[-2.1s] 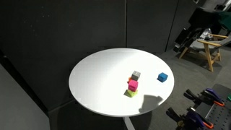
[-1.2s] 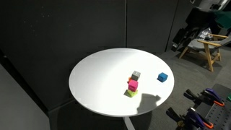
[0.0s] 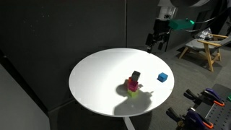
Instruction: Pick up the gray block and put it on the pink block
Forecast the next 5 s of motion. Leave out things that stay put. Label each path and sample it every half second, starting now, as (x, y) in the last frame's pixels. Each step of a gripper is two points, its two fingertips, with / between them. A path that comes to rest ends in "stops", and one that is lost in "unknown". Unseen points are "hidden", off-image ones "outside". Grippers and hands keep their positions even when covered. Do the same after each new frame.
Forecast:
gripper: (159, 50)/(150, 53) (152, 55)/(143, 58) (149, 61)/(140, 64) (146, 63)/(138, 67) (143, 65)/(136, 70) (143, 65)/(136, 70) (142, 66)/(135, 71) (140, 68)/(134, 74) (139, 69)/(134, 76) (139, 71)/(134, 77) (138, 74)/(135, 77)

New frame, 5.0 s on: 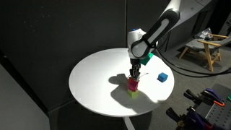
gray block: (135, 75) (135, 73) (136, 71) (136, 70) (136, 74) (136, 78) (135, 79) stops
gripper: (138, 74)/(135, 77) (136, 70)/(133, 73) (136, 66)/(133, 70) (139, 69)/(137, 72) (140, 73)/(138, 77) (138, 75)/(136, 80) (137, 76)/(135, 81) (138, 75)/(135, 82) (139, 74)/(136, 83) (142, 69)/(136, 77) (146, 63)/(136, 69)

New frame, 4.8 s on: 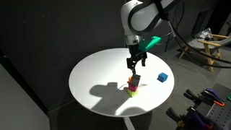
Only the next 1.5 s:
gripper: (144, 66)/(135, 73) (151, 59)/(139, 64) (160, 52)/(148, 56) (164, 50)/(153, 55)

